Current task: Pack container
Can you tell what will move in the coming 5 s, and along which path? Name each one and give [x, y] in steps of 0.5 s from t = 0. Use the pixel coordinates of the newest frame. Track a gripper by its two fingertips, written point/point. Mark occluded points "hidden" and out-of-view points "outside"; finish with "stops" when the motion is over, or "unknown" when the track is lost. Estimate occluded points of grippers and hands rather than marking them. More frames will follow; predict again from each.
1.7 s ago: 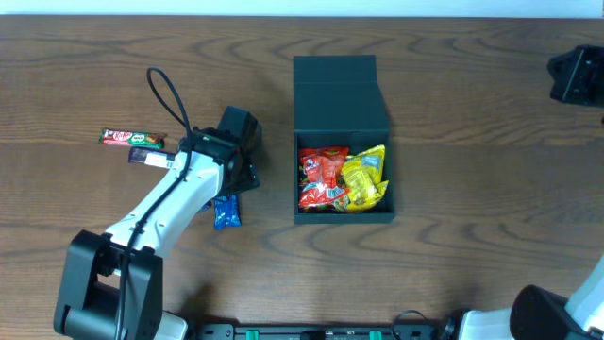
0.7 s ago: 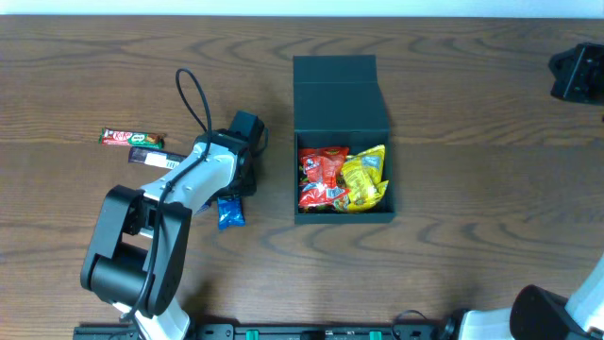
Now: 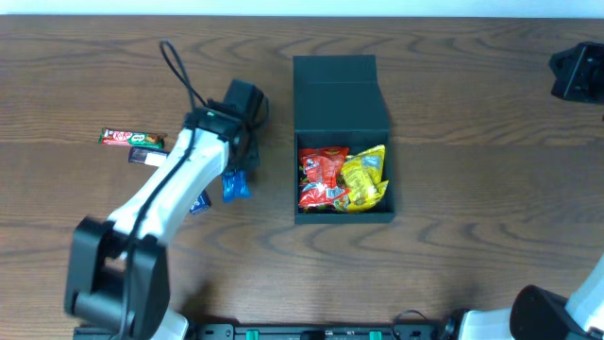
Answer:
long blue cookie pack: [234, 161] [281, 159] [313, 160] [316, 167] [313, 172] [310, 174] [304, 174] stops
robot's left gripper: [221, 158]/[239, 155] [289, 148]/[308, 146] [301, 152]/[319, 151] [304, 165]/[322, 163] [301, 169]/[318, 168] [301, 178]/[318, 177] [291, 169]/[331, 168] [316, 135]/[317, 135] [209, 127]/[210, 127] [124, 116]/[129, 109] [128, 143]/[137, 123]

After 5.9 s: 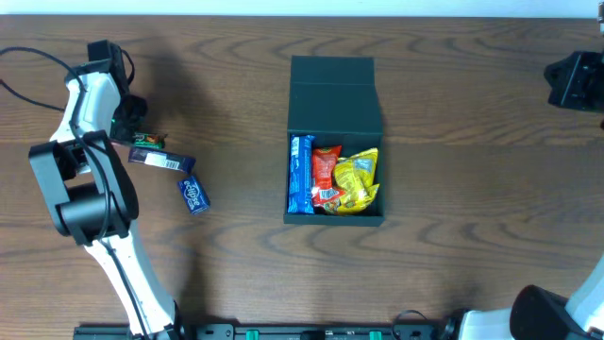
red and green KitKat bar: [131, 139] [131, 139] [131, 139] [132, 141] [134, 130] [172, 96] [297, 139] [318, 161] [318, 168] stops
robot's left gripper: [126, 145]/[133, 126] [128, 146]/[135, 129] [129, 151]/[137, 134] [132, 146]/[134, 139] [124, 143]/[128, 137] [202, 79]/[210, 75] [305, 134]/[314, 134] [315, 168]/[322, 169] [311, 170]/[319, 170] [308, 165]/[329, 165] [203, 116]/[226, 105]
robot's right gripper: [547, 70]/[547, 70] [546, 70]/[546, 70] [547, 70]/[547, 70] [547, 69]/[547, 69] [548, 66]/[549, 66] [551, 63]/[551, 63] [600, 74]/[600, 74] stops

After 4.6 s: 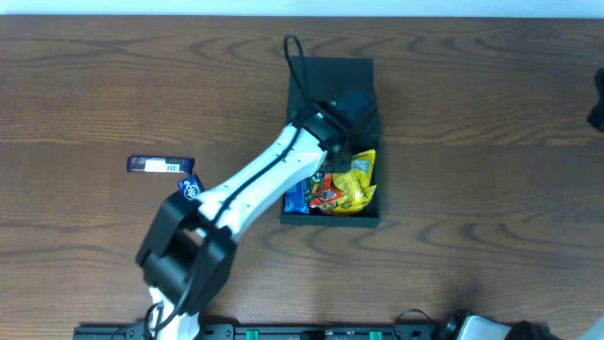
dark blue chocolate bar: [160, 164] [160, 164] [160, 164] [160, 164] [160, 164] [160, 164] [156, 158] [148, 147] [149, 127] [295, 127] [318, 144]
robot's left gripper: [311, 155]/[333, 156] [167, 123]/[187, 107] [147, 167]/[159, 143] [147, 178]/[154, 153] [146, 172]/[151, 150] [148, 176]/[153, 154] [152, 177]/[157, 160] [153, 174]/[156, 164] [138, 126]/[145, 117] [289, 119]/[301, 118] [330, 144]/[342, 145]
robot's right gripper: [598, 72]/[598, 72] [597, 73]/[597, 73] [595, 72]/[595, 72] [591, 75]/[592, 75] [590, 75]/[592, 76] [589, 75]/[590, 75] [589, 75]/[590, 75] [589, 74]/[590, 75] [597, 63]/[598, 63] outside outside

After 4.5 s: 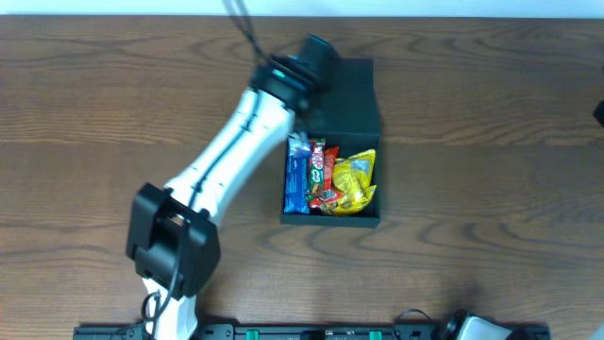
dark blue chocolate bar: [295, 127] [318, 144] [332, 159] [334, 169] [335, 174] stops
robot's left gripper: [289, 119]/[301, 118] [330, 144]/[342, 145] [329, 150]/[341, 152] [328, 160]/[340, 161] [323, 165]/[345, 167] [284, 112]/[310, 112] [161, 169]/[192, 156] [176, 201]/[212, 186] [181, 207]/[211, 195] [188, 207]/[209, 198] [193, 206]/[208, 199]

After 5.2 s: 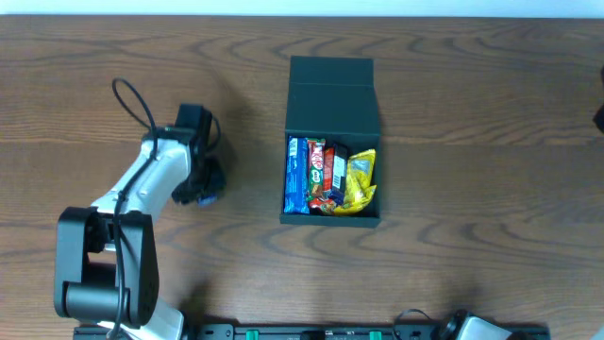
small blue Eclipse mint tin: [200, 186] [304, 134] [357, 172] [366, 181] [367, 181] [368, 182] [368, 182] [368, 182] [368, 182] [368, 181] [367, 176]
robot's left gripper: [195, 193]/[211, 187] [310, 118]/[328, 119] [351, 168]/[367, 174] [350, 182]/[366, 187] [347, 181]/[372, 186] [341, 164]/[368, 169] [239, 80]/[240, 79] [267, 92]/[268, 91] [270, 99]/[271, 98] [276, 107]/[277, 107] [283, 107]/[283, 106]
robot's right gripper: outside outside outside [602, 67]/outside [602, 67]/outside [602, 67]/outside [508, 80]/[508, 80] [433, 98]/[433, 98] [388, 105]/[388, 105] [377, 116]/[377, 116] [360, 108]/[360, 108]

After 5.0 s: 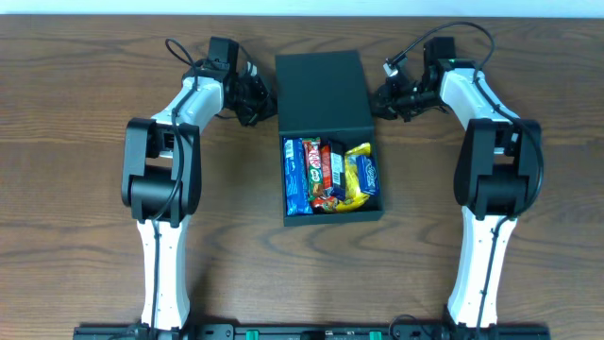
dark green box with hinged lid: [327, 139] [330, 119] [332, 117] [333, 153] [332, 173] stops
robot's left gripper: [283, 107]/[283, 106] [290, 76]/[291, 75] [294, 65]/[295, 64] [300, 77]/[301, 77] [300, 99]/[301, 99] [269, 80]/[270, 80] [190, 97]/[251, 107] [189, 98]/[250, 109] [153, 80]/[220, 87] [74, 170]/[138, 153] [95, 215]/[152, 198]
robot's right gripper: [360, 108]/[360, 108] [356, 102]/[356, 102] [371, 78]/[371, 78] [383, 102]/[383, 102] [403, 112]/[403, 112] [427, 55]/[427, 55] [417, 75]/[467, 43] stops

